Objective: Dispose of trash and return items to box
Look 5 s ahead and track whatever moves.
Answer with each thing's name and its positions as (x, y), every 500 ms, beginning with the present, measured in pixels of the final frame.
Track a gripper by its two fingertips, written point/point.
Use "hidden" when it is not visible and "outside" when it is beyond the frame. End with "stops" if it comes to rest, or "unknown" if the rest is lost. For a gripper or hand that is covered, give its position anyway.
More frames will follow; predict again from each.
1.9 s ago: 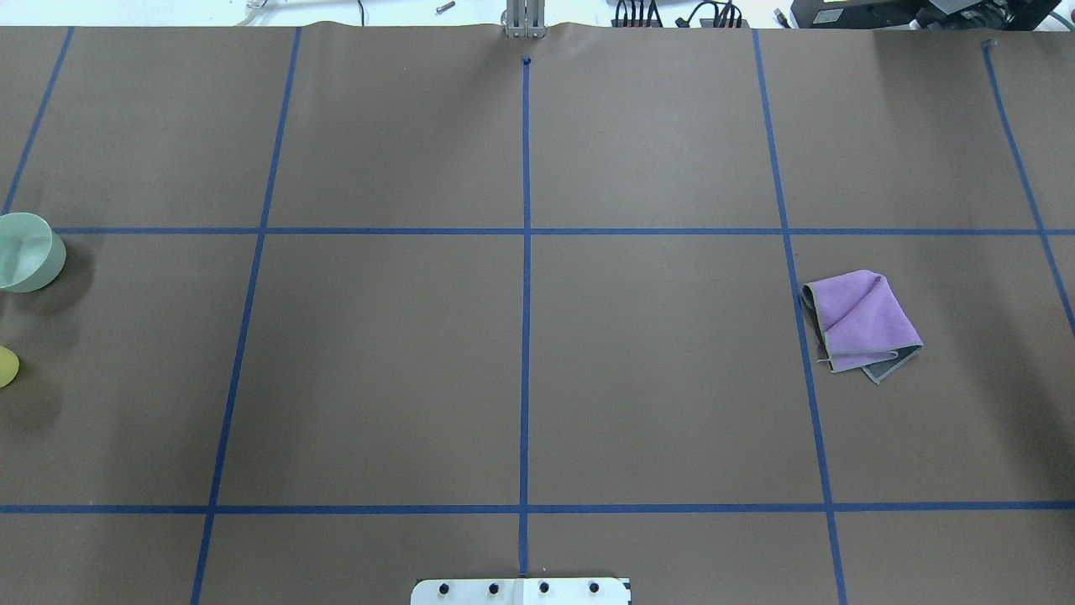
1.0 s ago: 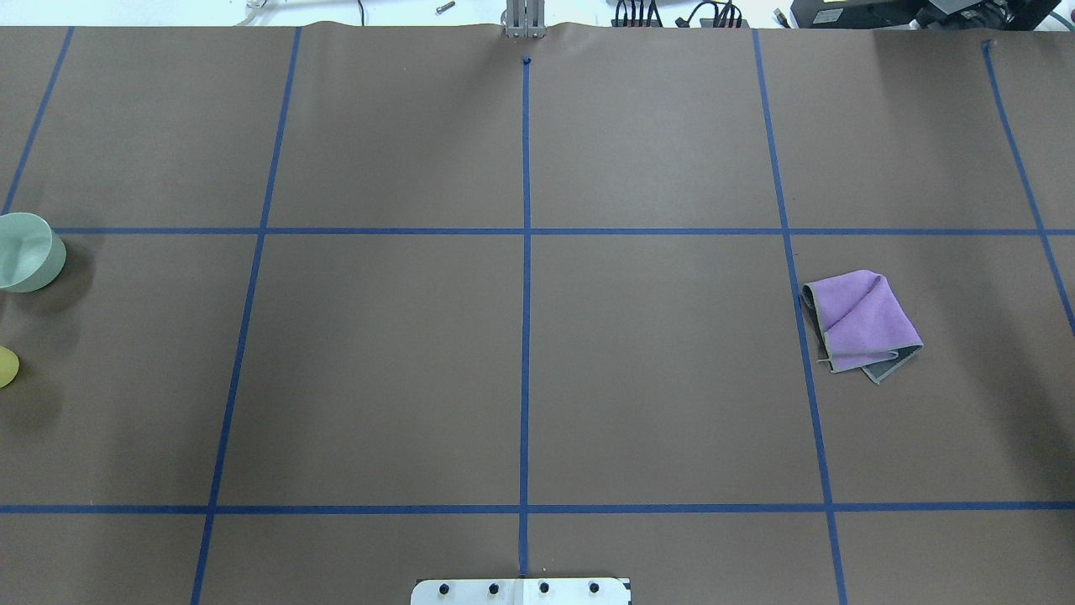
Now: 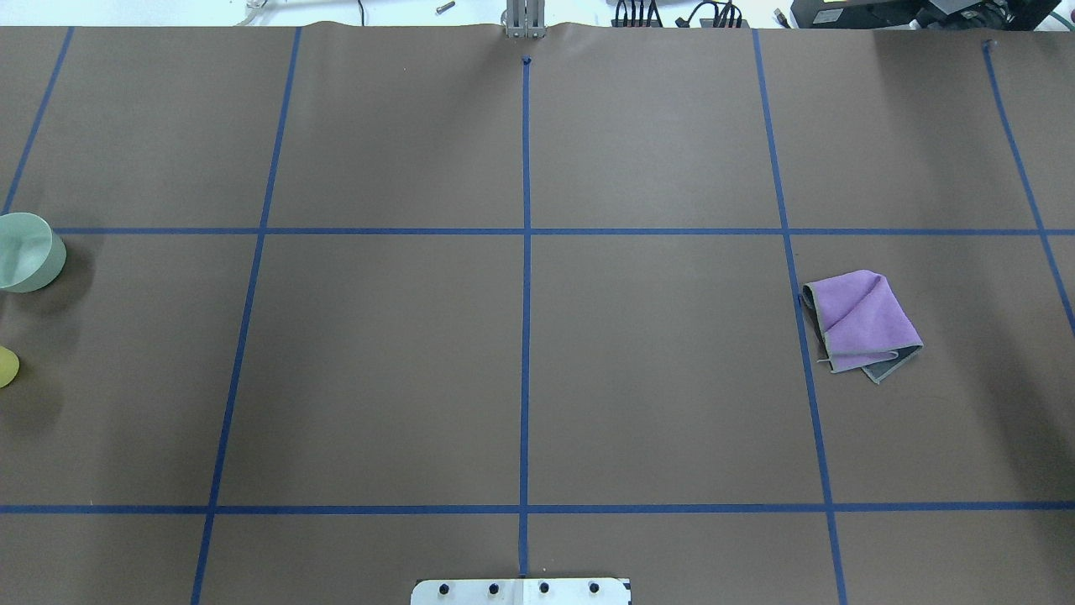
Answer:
purple cloth: (862, 323) (862, 323) (862, 323) (862, 323) (860, 321) (859, 319) (907, 295) (994, 254) hidden hidden hidden
robot's right gripper: outside (957, 249)/(1019, 246) (862, 281)/(922, 279) (846, 287)/(902, 285) (845, 293)/(886, 293) (862, 299)/(866, 299) (899, 253)/(903, 254) outside outside outside outside

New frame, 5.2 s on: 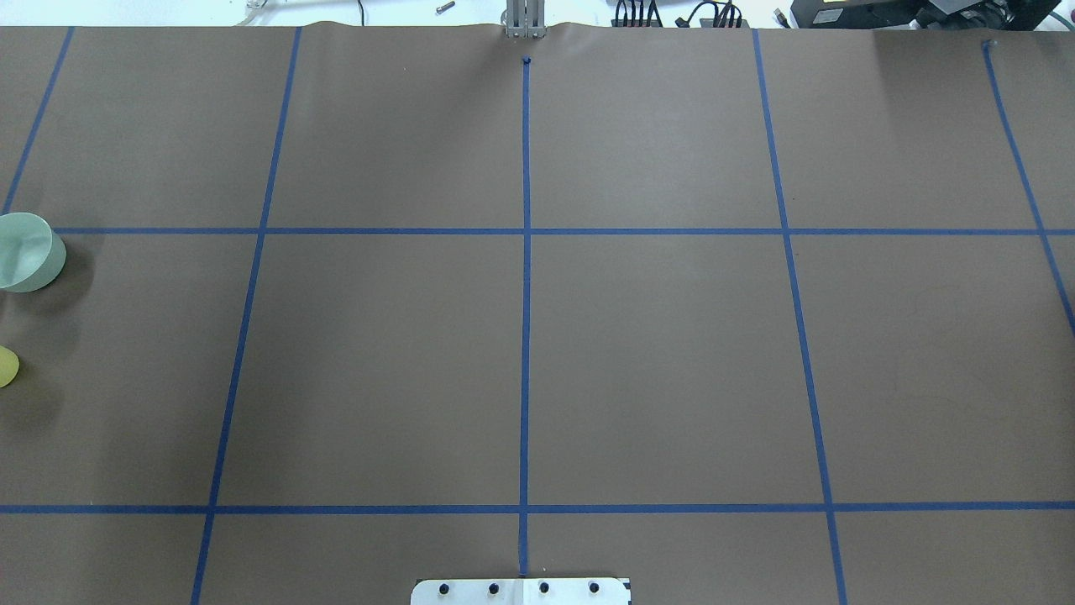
yellow cup: (5, 366) (5, 366) (5, 366) (5, 366) (5, 366) (5, 366) (5, 366) (12, 366) (18, 346) hidden hidden
robot's left gripper: outside outside outside outside outside outside/(18, 336) outside/(32, 350) (7, 362)/(27, 358) (13, 351)/(17, 350) outside outside
robot's right gripper: outside outside outside outside outside outside outside outside outside (1053, 252)/outside (1035, 252)/outside

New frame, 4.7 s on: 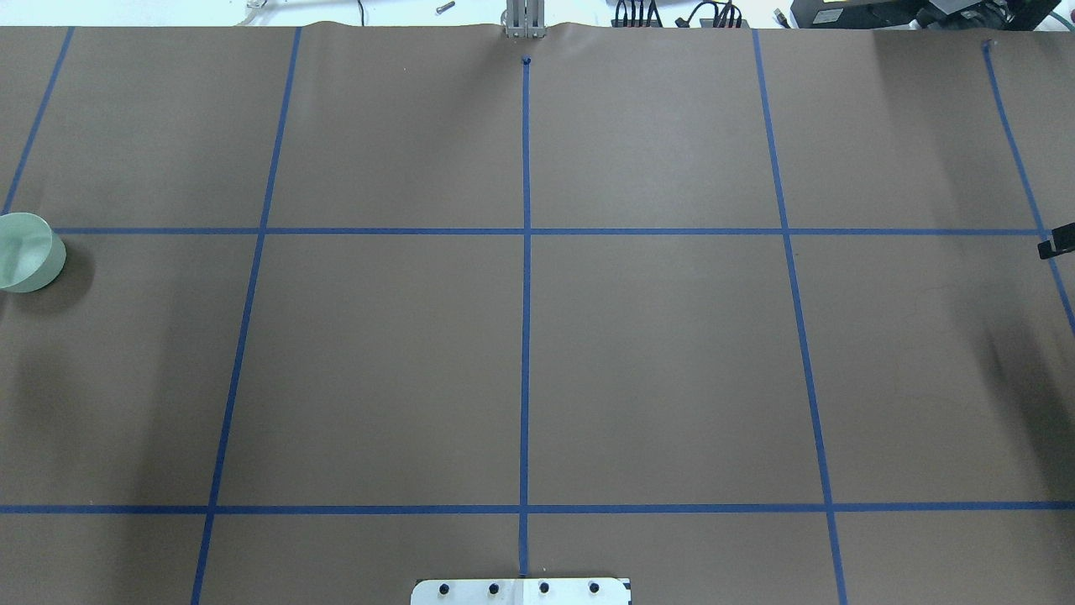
robot's left gripper: outside outside outside outside outside outside (5, 254)/(45, 250) (37, 265)/(74, 261) (64, 269)/(70, 268) (65, 234)/(67, 233) outside
robot's right gripper: (1042, 252)/outside (1029, 255)/outside (990, 256)/(1049, 256) (987, 258)/(1045, 257) (987, 260)/(1045, 260) (987, 260)/(1046, 260) (986, 263)/(1045, 262) stops

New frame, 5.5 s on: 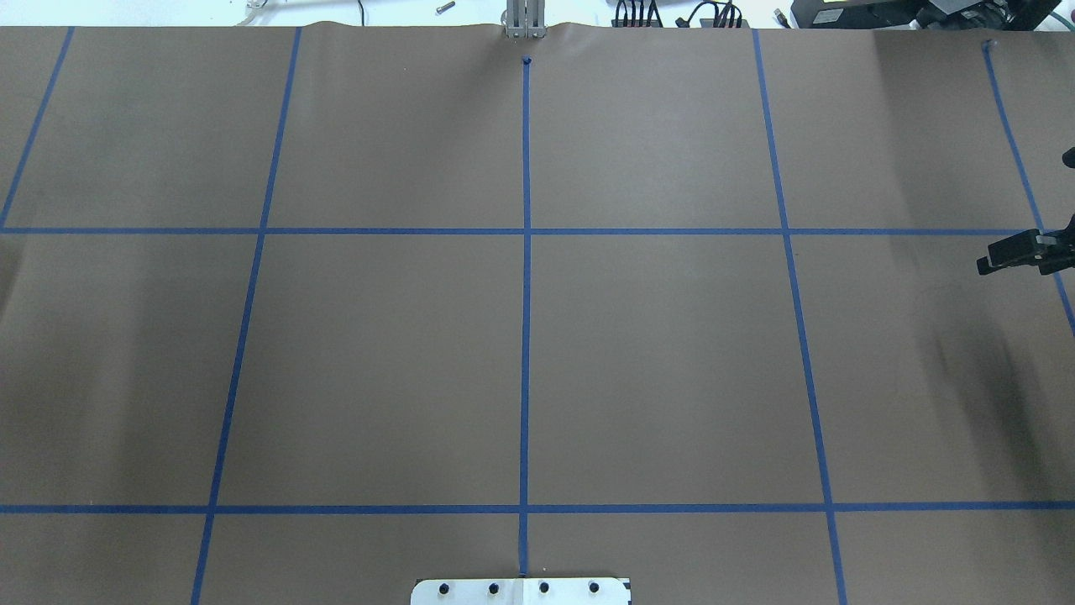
robot's right gripper: (982, 268)/(1040, 267) (982, 268)/(1040, 267) (983, 269)/(1041, 268) (984, 268)/(1042, 267) (1025, 262)/outside outside outside outside stops

